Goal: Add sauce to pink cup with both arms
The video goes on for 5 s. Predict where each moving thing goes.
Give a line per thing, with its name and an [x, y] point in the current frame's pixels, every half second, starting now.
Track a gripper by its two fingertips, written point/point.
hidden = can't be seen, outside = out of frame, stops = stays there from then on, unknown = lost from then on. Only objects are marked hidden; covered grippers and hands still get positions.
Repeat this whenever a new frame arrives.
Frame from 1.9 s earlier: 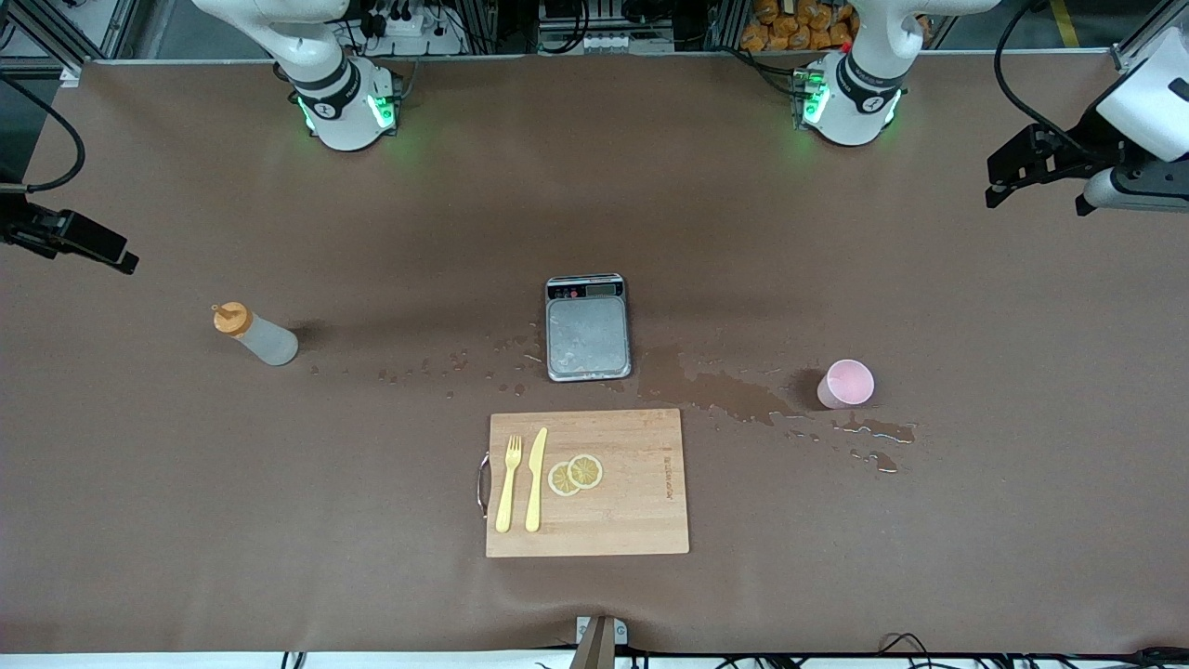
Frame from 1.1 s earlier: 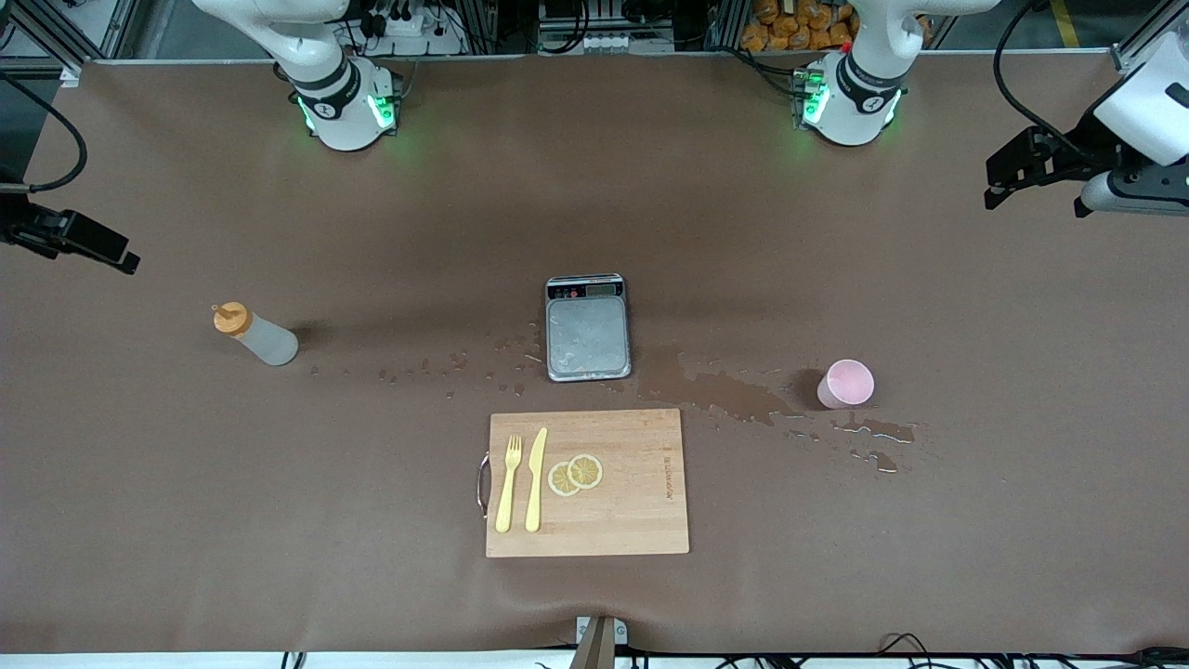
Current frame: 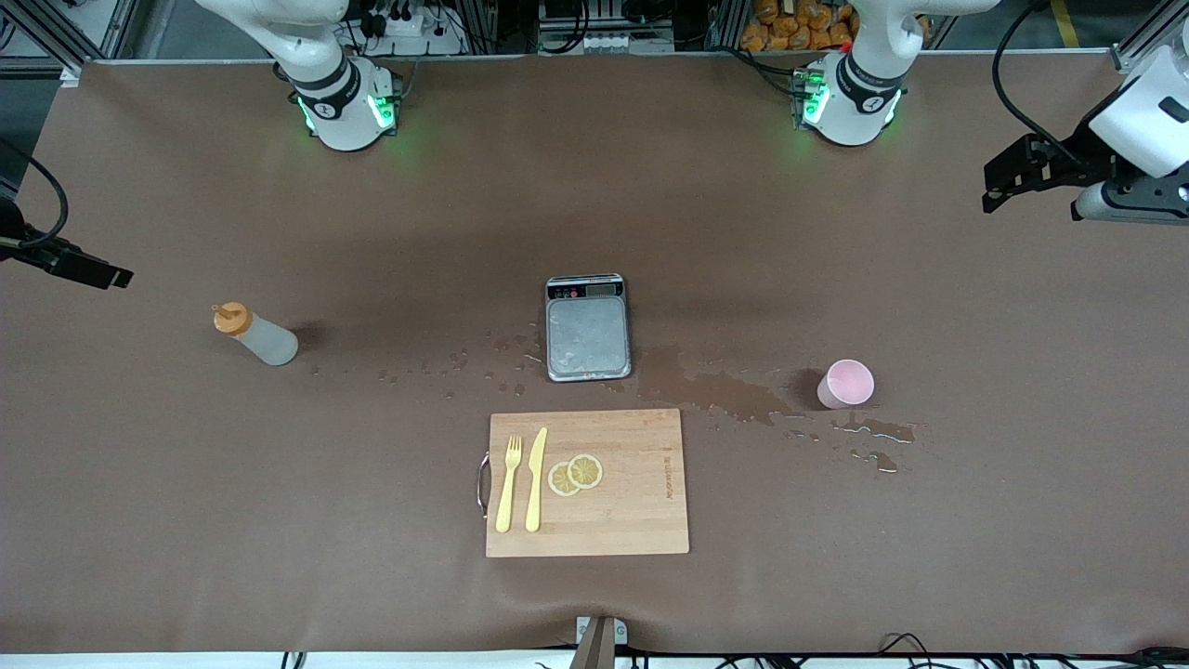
robot's left gripper: [988, 207]/[1070, 213] [982, 210]/[1061, 216] [985, 212]/[1064, 217] [990, 216]/[1068, 220] [979, 242]/[1054, 245] [947, 295]/[1015, 298] [895, 356]/[954, 360] [863, 384]/[917, 387] [842, 380]/[891, 384] [841, 380]/[858, 382] [848, 388]/[851, 388]
robot's right gripper: [67, 249]/[127, 278] [64, 247]/[114, 280] [96, 263]/[128, 299] [134, 285]/[145, 324] [161, 293]/[167, 337] [175, 296]/[181, 343] [195, 302]/[197, 348] [220, 315]/[219, 361] [234, 320]/[232, 366] [243, 317]/[242, 361] [257, 316]/[259, 359]

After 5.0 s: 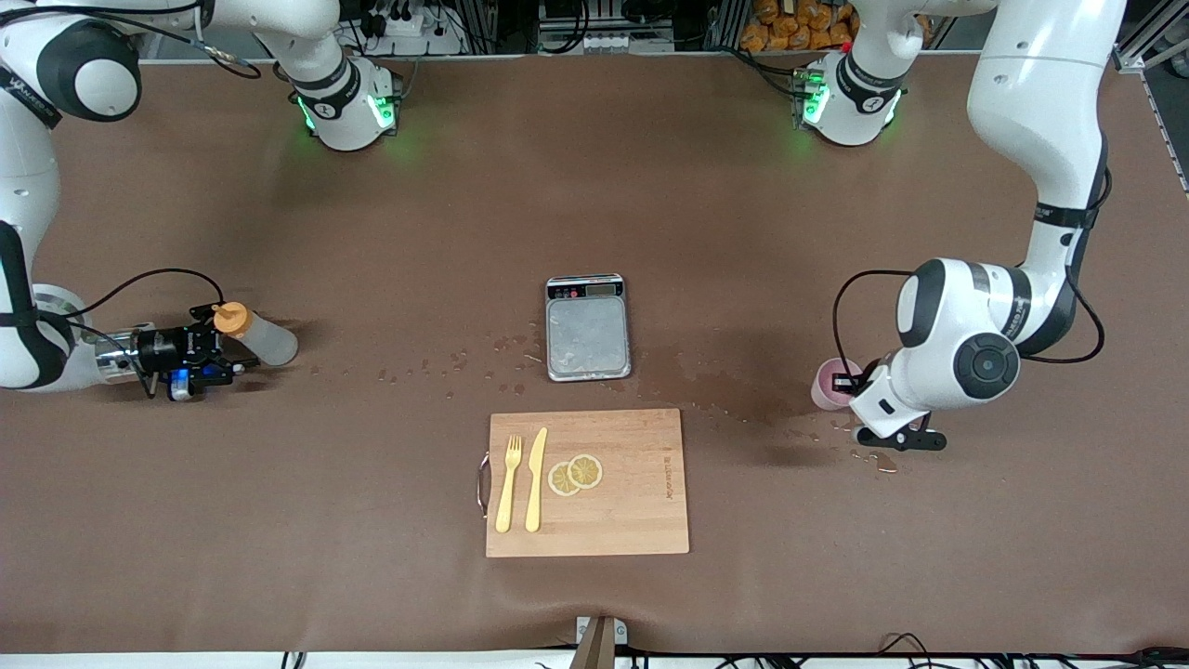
sauce bottle with orange cap: [258, 334] [260, 336] [260, 336] [256, 342] [255, 346] [269, 346] [309, 339] [368, 336] [423, 332] [460, 328] [484, 324]
pink cup: [838, 383] [752, 362] [626, 325] [598, 330] [577, 333] stops
robot's left gripper: [849, 389]/[851, 389] [763, 363]/[765, 363] [640, 327]/[642, 326] [598, 329]/[600, 329] [584, 334]/[597, 330] [571, 337]/[620, 323] [705, 368]/[763, 349] [861, 342]/[926, 330] [940, 262]/[1016, 263] [992, 207]/[1073, 211] [997, 205]/[1078, 207]
robot's right gripper: [257, 316]/[258, 360] [266, 321]/[267, 352] [266, 324]/[268, 348] [261, 329]/[263, 349] [260, 336]/[265, 358] [271, 333]/[277, 357] [318, 322]/[325, 347] [357, 318]/[363, 344] [434, 311]/[435, 336] [457, 305]/[455, 330] [470, 303]/[467, 326]

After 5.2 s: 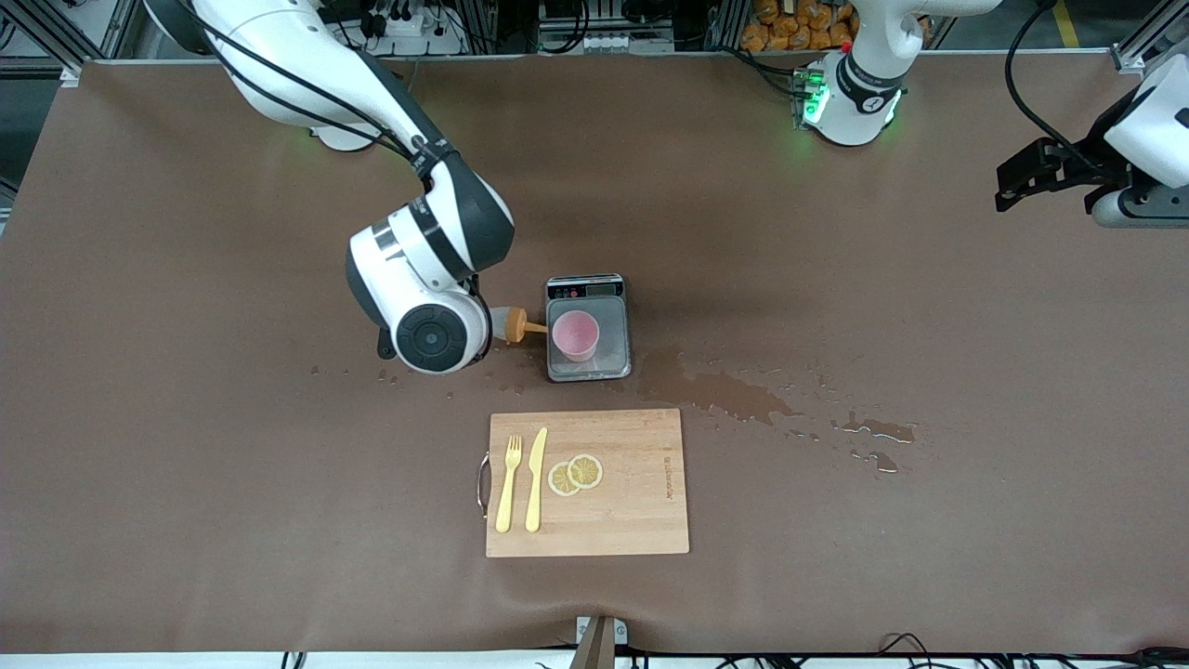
sauce bottle with orange cap: [489, 323] [489, 325] [484, 327] [455, 333] [397, 334] [330, 333] [265, 331] [244, 333] [244, 331] [252, 326] [255, 326]
robot's right gripper: [472, 303]/[468, 326] [470, 307]/[467, 328] [467, 310]/[463, 331] [439, 314]/[438, 336] [385, 317]/[388, 339] [321, 316]/[329, 339] [268, 318]/[277, 340] [244, 323]/[251, 342] [249, 320]/[255, 338] [257, 315]/[264, 333] [256, 311]/[264, 334]

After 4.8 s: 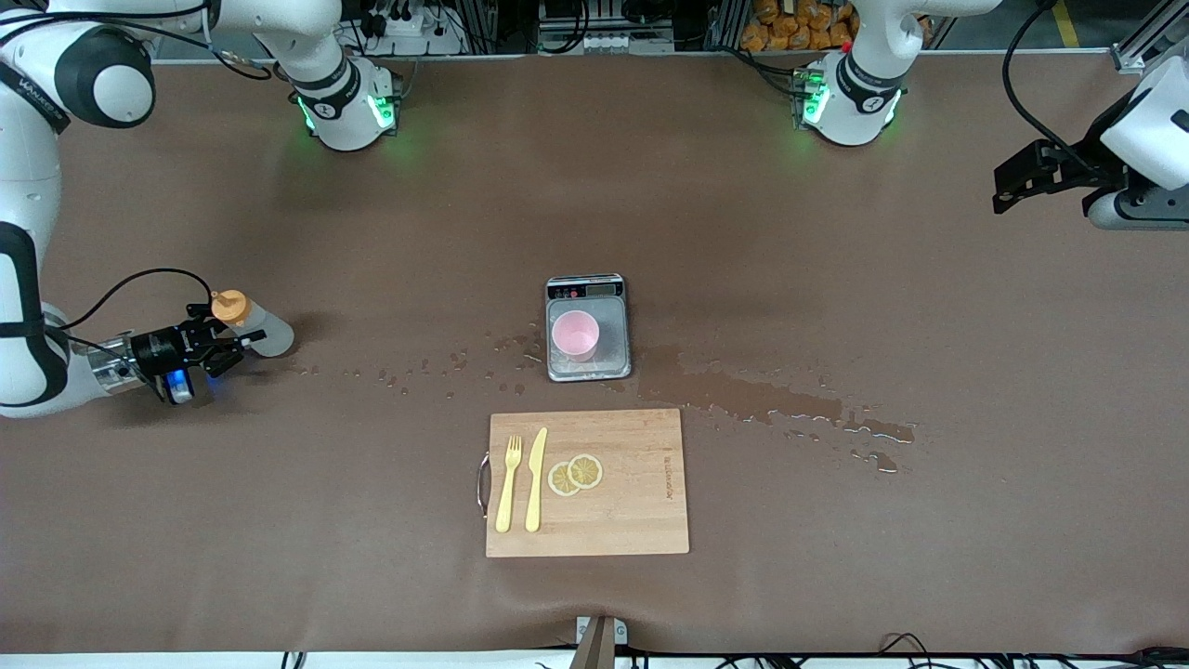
robot's right gripper: [258, 313]/[264, 331] [254, 309]/[263, 336] [229, 313]/[242, 354] [202, 319]/[220, 360] [185, 332]/[215, 371] [186, 330]/[225, 367] [205, 313]/[259, 336] [162, 273]/[221, 290] [131, 247]/[194, 262] [91, 233]/[160, 245] [86, 254]/[155, 263]

